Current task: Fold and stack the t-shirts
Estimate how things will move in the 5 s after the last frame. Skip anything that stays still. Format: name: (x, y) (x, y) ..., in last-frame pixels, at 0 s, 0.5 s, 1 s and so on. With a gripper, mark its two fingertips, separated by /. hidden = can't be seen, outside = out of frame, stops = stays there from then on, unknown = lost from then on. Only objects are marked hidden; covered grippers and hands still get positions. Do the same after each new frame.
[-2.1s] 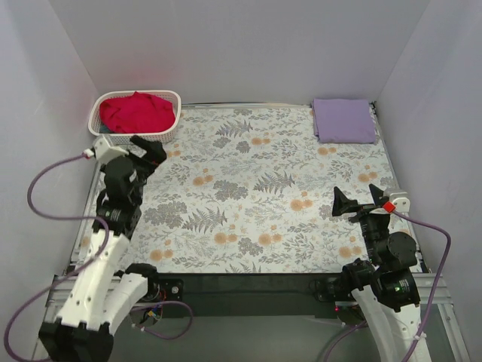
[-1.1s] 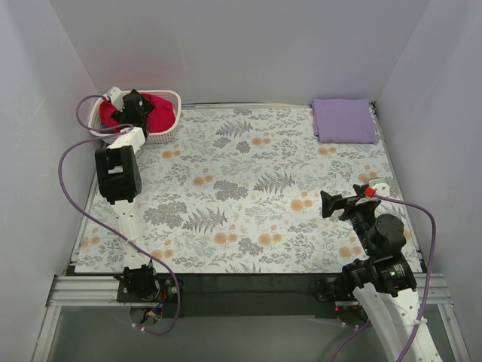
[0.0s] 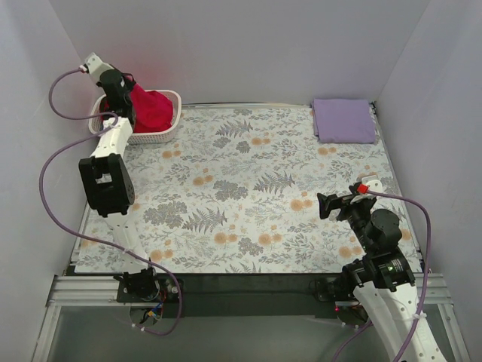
red t-shirt: (142, 111) (175, 111) (256, 130) (277, 169) (297, 207) (297, 207) (290, 207) (262, 201) (246, 198) (249, 198) (255, 199)
robot's left gripper: (124, 71)/(124, 71) (174, 31)/(174, 31) (266, 45)/(266, 45) (321, 235)/(328, 233) (257, 198)/(264, 186) (251, 211)/(259, 199) (256, 199)/(256, 199) (227, 162)/(228, 161) (198, 177)/(207, 161) (201, 227)/(209, 213) (204, 224)/(211, 214)
robot's right gripper: (320, 192)/(347, 186) (323, 188)/(351, 183) (332, 175)/(362, 170) (352, 177)/(384, 181) (318, 190)/(345, 189) (293, 226)/(313, 221) (285, 243)/(290, 241) (219, 232)/(222, 230) (245, 203)/(254, 197) (265, 180)/(275, 176) (259, 175)/(269, 173)

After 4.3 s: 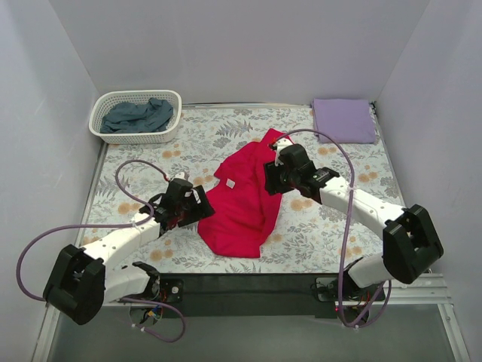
red t-shirt: (246, 198) (252, 199) (259, 200) (265, 201) (263, 203) (261, 204) (260, 205) (257, 202) (253, 196) stops
robot's left gripper: (202, 219)/(211, 204) (203, 224)/(210, 212) (208, 219)/(208, 219) (204, 220)/(204, 220) (198, 226)/(198, 226) (191, 226)/(191, 226) (196, 208)/(203, 196) (226, 189)/(234, 181) (214, 179)/(215, 177) (188, 168)/(190, 164) (215, 172)/(227, 160)
robot's right gripper: (266, 186)/(277, 183) (259, 174)/(269, 172) (260, 176)/(266, 175) (298, 172)/(298, 172) (328, 216)/(338, 220) (306, 197)/(320, 197) (294, 195)/(305, 193) (328, 189)/(328, 189) (359, 201)/(359, 201) (356, 192)/(356, 192) (333, 183)/(347, 187)

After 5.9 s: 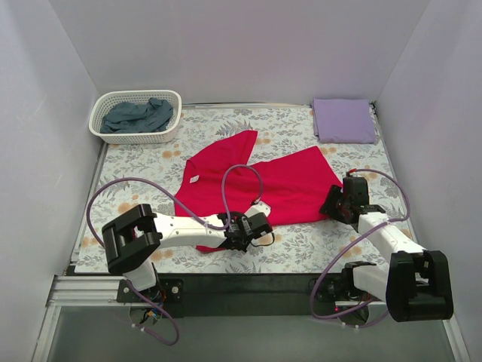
red t-shirt: (252, 193) (253, 192) (257, 188) (256, 188) (256, 188) (259, 194) (262, 201) (265, 207) stops
robot's left gripper: (241, 241)/(241, 241) (236, 233)/(236, 233) (231, 210)/(231, 210) (226, 206)/(226, 206) (224, 204)/(224, 204) (223, 203)/(223, 203) (234, 220)/(234, 220) (241, 275)/(246, 275) (229, 237)/(246, 229) (205, 202)/(210, 197) (201, 209)/(204, 205)
robot's right gripper: (322, 209)/(332, 213) (334, 197)/(335, 197) (327, 173)/(339, 176) (350, 198)/(358, 203) (339, 196)/(346, 200) (343, 197)/(343, 197) (362, 187)/(362, 187) (369, 200)/(373, 202) (339, 194)/(353, 198) (314, 185)/(322, 187) (312, 176)/(319, 178)

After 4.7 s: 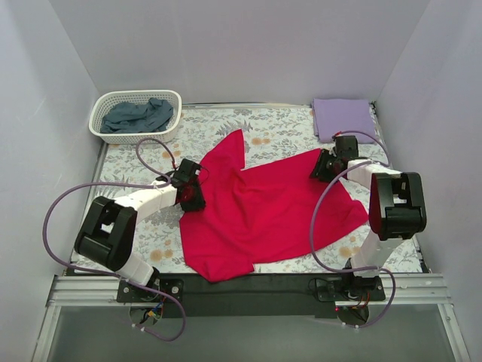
red t-shirt: (267, 209) (269, 207) (271, 207) (271, 207) (271, 208) (269, 210) (269, 211) (268, 208) (266, 199) stops
robot's left gripper: (201, 209)/(204, 205) (201, 210)/(204, 206) (210, 173)/(215, 165) (216, 166)/(218, 164) (204, 176)/(204, 176) (192, 204)/(195, 200) (204, 177)/(207, 174) (205, 166)/(208, 163) (204, 147)/(207, 143) (195, 161)/(202, 151) (196, 218)/(205, 207)
robot's right gripper: (312, 175)/(319, 178) (344, 173)/(351, 178) (337, 169)/(345, 173) (326, 168)/(333, 171) (324, 169)/(331, 173) (322, 168)/(329, 171) (321, 167)/(329, 169) (325, 167)/(332, 170) (324, 161)/(332, 164) (316, 157)/(327, 160) (303, 216)/(316, 216)

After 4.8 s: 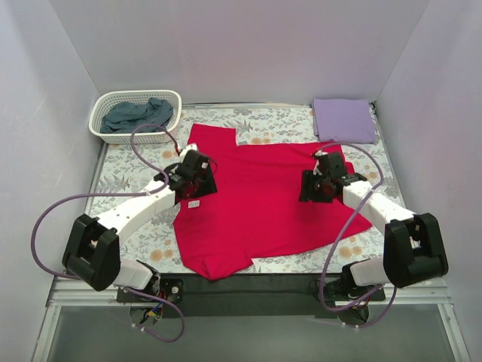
red t-shirt: (265, 198) (265, 198) (264, 192) stops
robot's left gripper: (203, 194)/(212, 184) (194, 223)/(202, 212) (191, 209)/(197, 199) (185, 191)/(195, 176) (158, 198)/(166, 178) (153, 197)/(160, 178) stops
robot's right gripper: (301, 198)/(313, 199) (305, 223)/(317, 223) (302, 213)/(315, 213) (285, 197)/(297, 194) (230, 223)/(236, 214) (204, 234)/(208, 225) (203, 236)/(204, 235) (202, 250)/(202, 248) (214, 265)/(214, 260) (217, 236)/(220, 231) (223, 239)/(225, 235)

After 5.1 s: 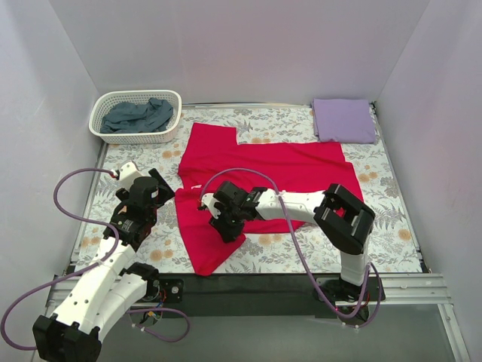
robot's left gripper: (154, 197)/(161, 179) (155, 196)/(162, 178) (162, 198)/(170, 181) (174, 220)/(181, 204) (176, 230)/(181, 220) (181, 228)/(182, 226) (182, 227)/(182, 227) (182, 223)/(182, 223) stops
robot's right gripper: (224, 241)/(226, 237) (235, 252)/(236, 248) (248, 241)/(252, 235) (305, 197)/(325, 197) (320, 197)/(342, 202) (325, 197)/(346, 203) (349, 209)/(365, 217) (357, 209)/(367, 215) (356, 208)/(363, 212) (351, 210)/(359, 214) (357, 212)/(358, 212)

